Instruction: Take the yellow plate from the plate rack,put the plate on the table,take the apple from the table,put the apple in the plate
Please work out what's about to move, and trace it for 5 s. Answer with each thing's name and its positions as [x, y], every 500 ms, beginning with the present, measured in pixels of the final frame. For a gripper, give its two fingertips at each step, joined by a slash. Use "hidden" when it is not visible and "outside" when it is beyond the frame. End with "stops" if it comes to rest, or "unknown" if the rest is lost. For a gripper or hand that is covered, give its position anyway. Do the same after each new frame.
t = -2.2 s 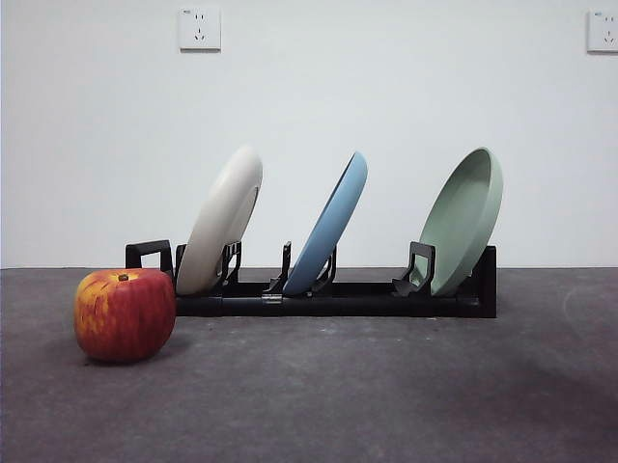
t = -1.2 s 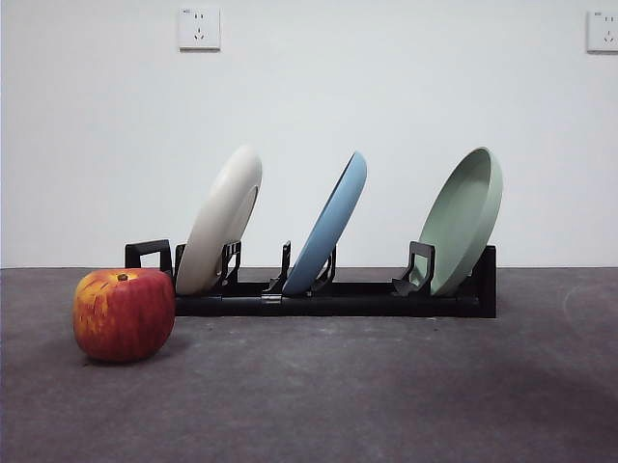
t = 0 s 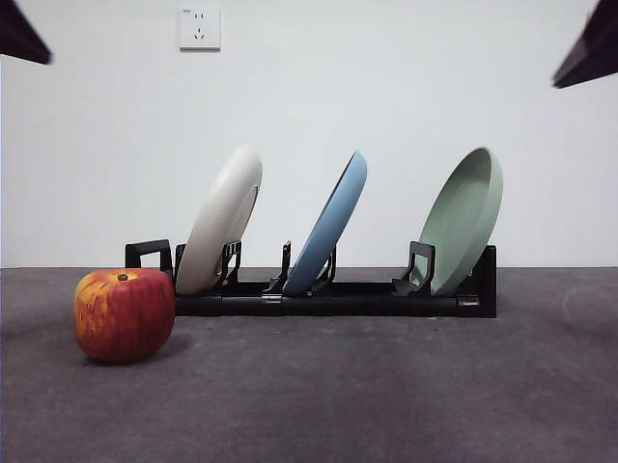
pale yellow plate: [219, 221] [219, 221] [219, 221] [222, 202] [234, 133] [285, 69] [353, 142] [351, 299] [357, 344] [359, 359] [359, 359]
left gripper: [51, 57]/[48, 64] [156, 99]/[137, 112] [241, 119]/[216, 137] [256, 133]/[240, 141] [261, 100]/[255, 102] outside [437, 92]/[427, 86] [442, 289]/[432, 282] [451, 355]/[431, 340] [460, 328]/[416, 308] [465, 257]/[406, 241]
right gripper: [553, 80]/[556, 88] [511, 76]/[544, 102] [505, 73]/[547, 105] [505, 73]/[547, 105] [505, 49]/[546, 73] [504, 0]/[544, 8] outside outside outside outside outside

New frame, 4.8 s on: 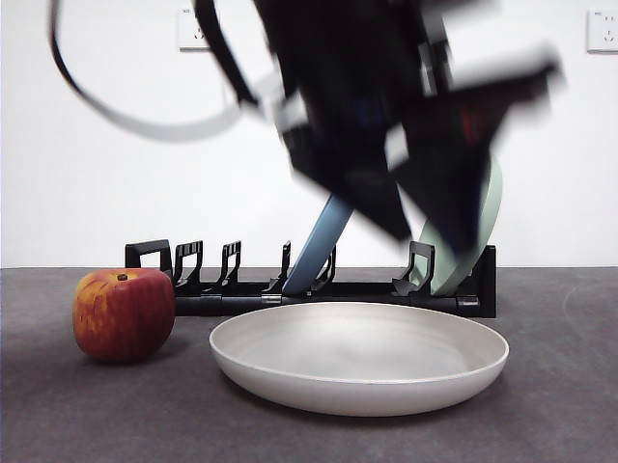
red apple: [125, 315] [125, 315] [125, 315] [125, 315] [125, 315] [123, 312] [181, 136] [444, 102] [381, 267] [374, 322] [374, 322]
right gripper: outside outside outside [198, 0]/[245, 53] [37, 207]/[141, 216] [65, 322]/[161, 301] [121, 134]/[216, 138] [386, 114]/[475, 98] [323, 275]/[413, 260] [317, 328]/[408, 311] [316, 327]/[407, 310]

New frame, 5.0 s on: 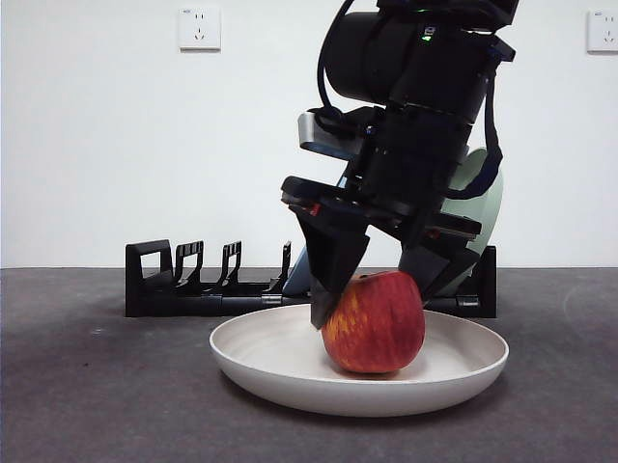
left gripper: outside outside outside outside [134, 17]/[128, 27] [119, 104]/[111, 116] [80, 77]/[72, 89] [16, 19]/[12, 29] outside outside outside
right gripper: [317, 328]/[408, 311] [303, 306]/[403, 300] [302, 176]/[397, 197] outside [491, 91]/[494, 99] [508, 155]/[514, 165] [511, 159]/[517, 171] [512, 159]/[518, 171] [512, 159]/[518, 171] [512, 159]/[518, 171] [519, 155]/[525, 166]

